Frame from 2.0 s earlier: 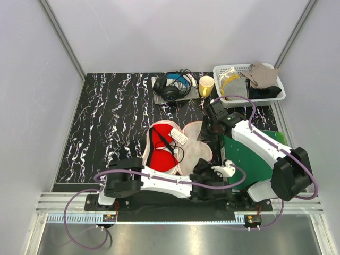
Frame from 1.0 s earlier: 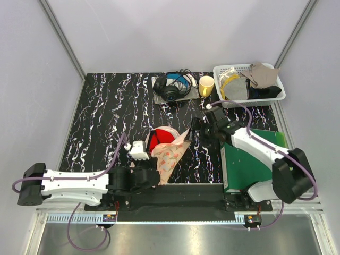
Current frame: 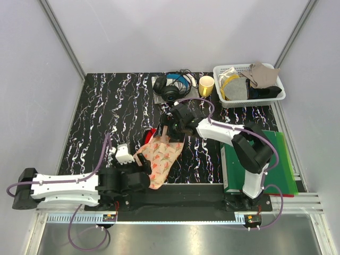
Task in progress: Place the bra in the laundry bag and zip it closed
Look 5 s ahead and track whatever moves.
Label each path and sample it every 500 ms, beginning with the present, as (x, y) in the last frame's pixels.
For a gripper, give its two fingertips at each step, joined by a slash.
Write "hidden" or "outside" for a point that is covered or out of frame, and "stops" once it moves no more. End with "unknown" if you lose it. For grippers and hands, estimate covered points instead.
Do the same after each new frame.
pink floral laundry bag: (158, 158) (152, 157) (152, 156) (152, 156) (152, 156) (155, 157) (167, 160) stops
robot's left gripper: (134, 164)/(149, 160) (125, 152)/(142, 145) (128, 137)/(143, 132) (133, 144)/(146, 139) (138, 153)/(142, 151) (165, 153)/(165, 153) (150, 139)/(162, 139) (132, 134)/(143, 130) (143, 136)/(149, 133) (148, 137)/(152, 135) (148, 136)/(152, 135)
robot's right gripper: (155, 137)/(169, 141) (149, 132)/(163, 136) (158, 132)/(173, 133) (163, 137)/(178, 138) (163, 137)/(178, 139) (174, 134)/(189, 137) (184, 130)/(200, 133) (160, 139)/(174, 137) (165, 148)/(178, 147) (166, 147)/(177, 145) (165, 150)/(174, 148)

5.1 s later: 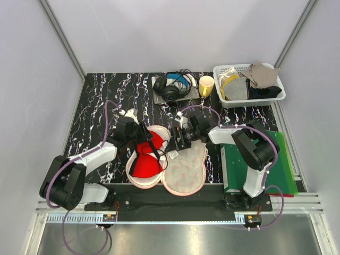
pink floral laundry bag: (166, 161) (166, 161) (166, 161) (166, 161) (167, 161) (168, 164) (170, 165) (171, 166) stops
red bra with black straps: (148, 155) (148, 155) (148, 154) (148, 154) (148, 154) (151, 154) (153, 155) (155, 156) stops
robot's left gripper: (148, 136)/(152, 135) (149, 137)/(153, 135) (137, 125)/(148, 122) (132, 135)/(139, 131) (144, 133)/(145, 132) (148, 135)/(149, 135) (149, 135)/(151, 135) (148, 138)/(155, 137) (156, 138)/(164, 139) (197, 185)/(203, 194) (206, 190)/(211, 198)
robot's right gripper: (165, 151)/(174, 150) (168, 151)/(168, 151) (167, 150)/(167, 150) (164, 150)/(164, 150) (161, 147)/(161, 147) (161, 149)/(163, 150) (171, 146)/(184, 151) (192, 163)/(206, 170) (198, 163)/(213, 171) (212, 140)/(228, 150) (213, 143)/(229, 151)

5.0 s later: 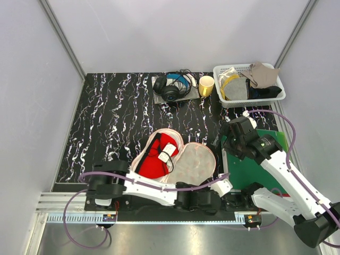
pink floral laundry bag: (173, 167) (173, 166) (168, 161) (157, 155) (150, 152) (144, 151) (143, 151) (147, 151) (167, 146) (176, 142) (176, 142)
red bra with black straps: (157, 156) (157, 156) (155, 156) (152, 155) hidden hidden hidden (145, 152) (164, 146) (173, 141) hidden
robot's left gripper: (207, 190)/(212, 199) (206, 192)/(207, 193) (185, 159)/(185, 159) (145, 150)/(145, 150) (132, 154)/(132, 154) (128, 160)/(128, 160) (129, 161)/(130, 161) (127, 162)/(134, 158) (142, 156)/(150, 155) (155, 161)/(165, 162) (151, 152)/(152, 152)
robot's right gripper: (213, 143)/(229, 151) (214, 143)/(230, 151) (209, 145)/(225, 153) (180, 152)/(194, 156) (165, 152)/(177, 156) (156, 152)/(166, 156) (148, 154)/(155, 156) (153, 157)/(154, 157) (172, 152)/(173, 153) (180, 147)/(183, 152) (175, 147)/(182, 154)

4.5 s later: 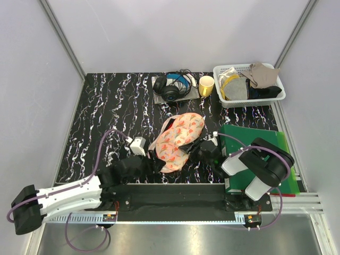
pink floral laundry bag: (176, 142) (176, 142) (176, 142) (176, 142) (174, 142) (167, 143) (164, 143) (163, 139) (171, 137) (177, 135) (180, 134)
robot's left gripper: (155, 161)/(165, 162) (151, 153)/(152, 152) (147, 152)/(155, 151) (151, 152)/(156, 152) (149, 149)/(149, 149) (142, 153)/(142, 153) (140, 155)/(148, 153) (155, 170)/(160, 170) (157, 170)/(163, 170) (162, 159)/(170, 160) (166, 152)/(172, 153)
robot's right gripper: (179, 147)/(183, 152) (176, 146)/(182, 154) (173, 153)/(180, 158) (172, 154)/(180, 159) (169, 153)/(177, 159) (163, 151)/(169, 157) (163, 148)/(168, 155) (165, 145)/(166, 148) (175, 143)/(176, 145) (178, 140)/(178, 142) (179, 139)/(179, 140)

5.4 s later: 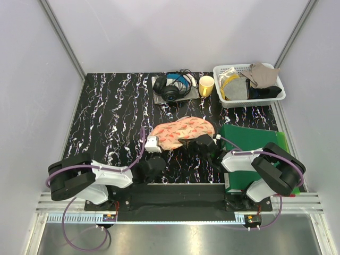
pink floral laundry bag: (181, 133) (178, 136) (179, 139) (180, 141) (181, 141) (181, 141) (181, 142) (180, 142) (181, 140) (181, 138) (180, 136)
robot's left gripper: (167, 150)/(167, 150) (164, 157)/(164, 157) (170, 167)/(170, 167) (173, 167)/(173, 167) (173, 168)/(173, 168) (174, 167)/(174, 167) (174, 170)/(174, 170) (171, 171)/(172, 171) (160, 166)/(167, 168) (160, 163)/(166, 165) (161, 156)/(167, 158)
robot's right gripper: (179, 140)/(179, 141) (178, 146)/(178, 146) (179, 148)/(184, 156) (176, 158)/(180, 164) (178, 161)/(178, 161) (181, 159)/(181, 159) (178, 161)/(183, 166) (174, 163)/(174, 163) (174, 160)/(174, 160) (170, 155)/(170, 155) (169, 153)/(169, 153)

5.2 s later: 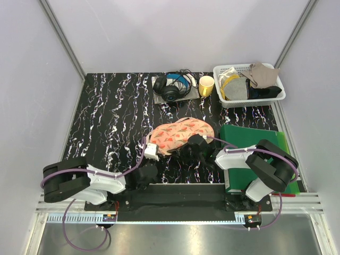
pink floral laundry bag: (180, 136) (180, 136) (179, 137) (173, 137) (176, 136) (178, 133) (163, 134) (164, 134) (162, 136) (158, 138) (149, 147)
robot's left gripper: (162, 155)/(167, 156) (164, 154)/(164, 154) (161, 162)/(161, 162) (171, 167)/(171, 167) (183, 168)/(183, 168) (172, 161)/(172, 161) (162, 164)/(162, 164) (174, 164)/(174, 164) (172, 163)/(172, 163) (155, 155)/(155, 155) (171, 162)/(171, 162)
robot's right gripper: (168, 152)/(168, 152) (168, 152)/(168, 152) (175, 155)/(175, 155) (180, 152)/(188, 158) (181, 158)/(187, 163) (187, 155)/(187, 155) (179, 147)/(184, 149) (185, 155)/(193, 161) (180, 157)/(180, 157) (183, 147)/(183, 147) (186, 152)/(194, 157)

